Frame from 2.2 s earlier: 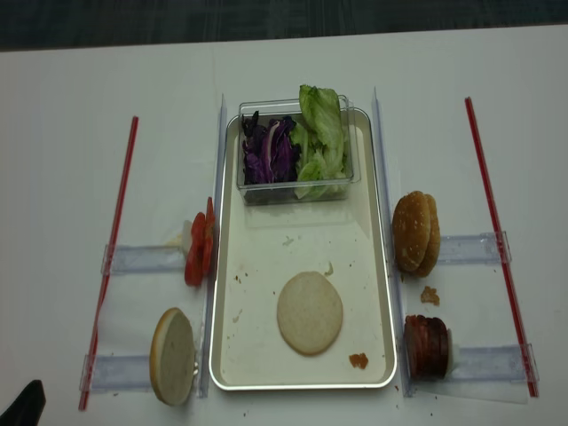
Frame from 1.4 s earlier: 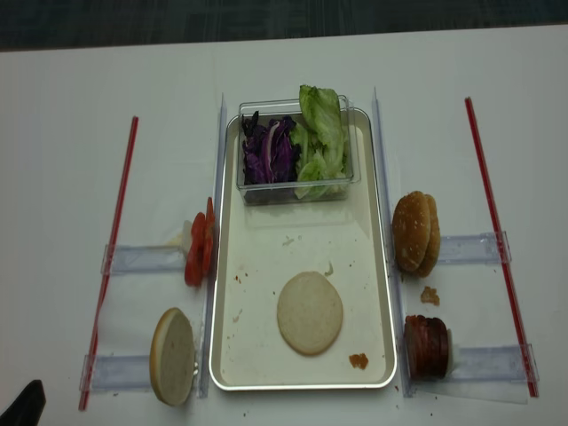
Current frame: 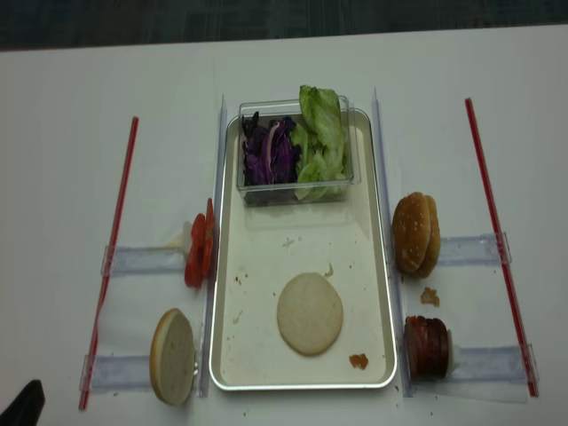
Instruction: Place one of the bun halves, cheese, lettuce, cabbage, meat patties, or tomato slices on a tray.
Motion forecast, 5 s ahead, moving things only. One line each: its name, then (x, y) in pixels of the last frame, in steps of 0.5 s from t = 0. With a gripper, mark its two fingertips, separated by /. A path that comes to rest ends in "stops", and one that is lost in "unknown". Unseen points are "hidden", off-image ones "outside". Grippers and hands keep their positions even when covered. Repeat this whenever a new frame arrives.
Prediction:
right gripper: outside outside outside outside (548, 239)/(566, 237) (519, 169)/(556, 165) (494, 120)/(534, 117) (449, 92)/(485, 88) (376, 93)/(411, 87) (331, 116)/(365, 110) (322, 127)/(352, 122)

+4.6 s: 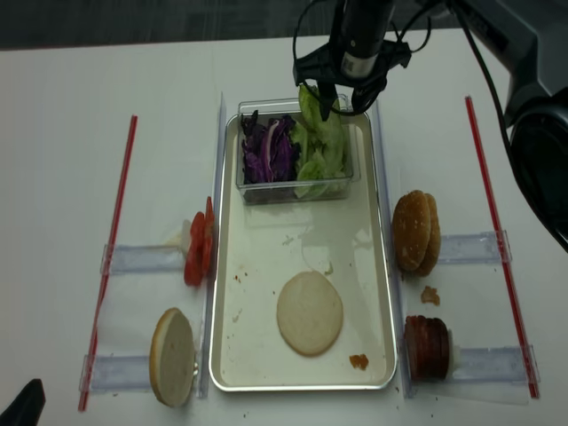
green lettuce leaf: (325, 122) (325, 122) (325, 122) (325, 123) (326, 124) (326, 125) (326, 126) (322, 114) (317, 102) (311, 95) (316, 117)
right gripper: (324, 121)/(357, 114) (321, 129)/(351, 124) (321, 129)/(348, 124) (323, 127)/(347, 121) (324, 133)/(345, 128) (328, 133)/(342, 130) (333, 132)/(339, 132) (332, 120)/(336, 120) (328, 110)/(331, 110) (322, 101)/(326, 101) (325, 118)/(329, 118)

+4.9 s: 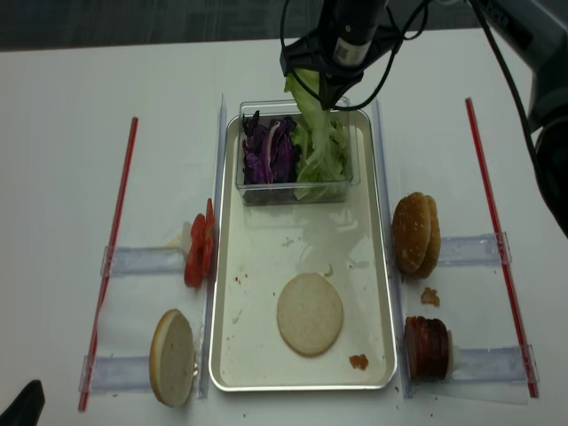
green lettuce leaf: (315, 108) (319, 162) (322, 216) (309, 272) (299, 295) (300, 306) (303, 311) (304, 314) stops
right gripper: (324, 110)/(328, 110) (328, 161)/(333, 161) (333, 212)/(337, 211) (319, 264)/(324, 263) (309, 291)/(313, 290) (310, 304)/(315, 302) (313, 309)/(317, 308) (314, 312)/(319, 310) (316, 313)/(320, 311) (308, 319)/(336, 300) (300, 306)/(330, 285)

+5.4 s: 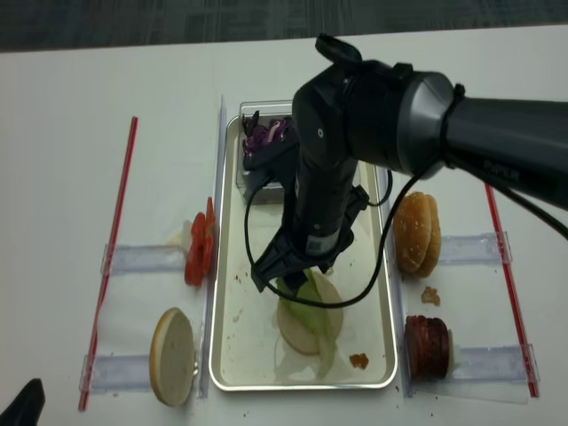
right gripper: (294, 296)/(325, 273) (294, 276)/(326, 252) (296, 254)/(330, 230) (347, 204)/(383, 189) (399, 154)/(436, 147) (443, 138)/(481, 137) (479, 128)/(517, 130) (489, 147)/(531, 148) (510, 206)/(556, 207) (521, 276)/(566, 278) (527, 338)/(566, 340)

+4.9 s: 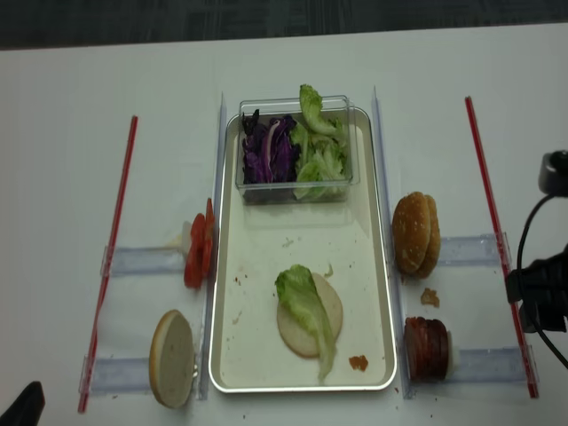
right gripper: (525, 331)/(566, 333) (531, 361)/(566, 364) (548, 373)/(566, 377) (563, 380)/(566, 384) outside outside outside outside outside outside outside

